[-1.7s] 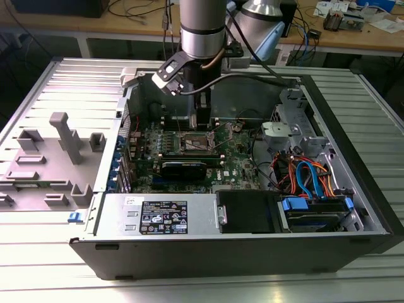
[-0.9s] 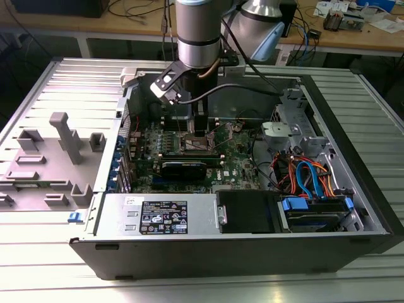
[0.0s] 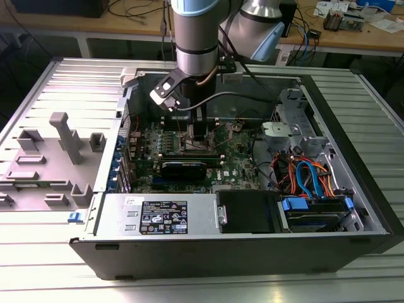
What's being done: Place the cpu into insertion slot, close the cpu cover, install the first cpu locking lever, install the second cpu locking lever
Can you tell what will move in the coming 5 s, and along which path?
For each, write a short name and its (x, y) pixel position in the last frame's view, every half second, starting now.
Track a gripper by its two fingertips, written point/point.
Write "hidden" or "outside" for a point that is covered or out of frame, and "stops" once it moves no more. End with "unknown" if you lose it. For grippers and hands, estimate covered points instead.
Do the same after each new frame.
gripper: (199, 140)/(198, 128) (198, 143)/(197, 131) (198, 143)/(197, 131) (198, 144)/(197, 131) (198, 144)/(197, 131) (199, 144)/(198, 131) (198, 146)/(197, 134) stops

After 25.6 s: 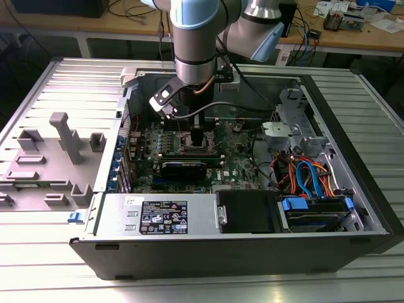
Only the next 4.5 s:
gripper: (197, 145)/(197, 133) (197, 144)/(197, 134) (197, 142)/(197, 136) (197, 140)/(197, 138) (197, 138)/(197, 138) (197, 138)/(197, 137) (197, 138)/(197, 137) (197, 138)/(197, 137) (197, 137)/(197, 136) (197, 132)/(197, 132)

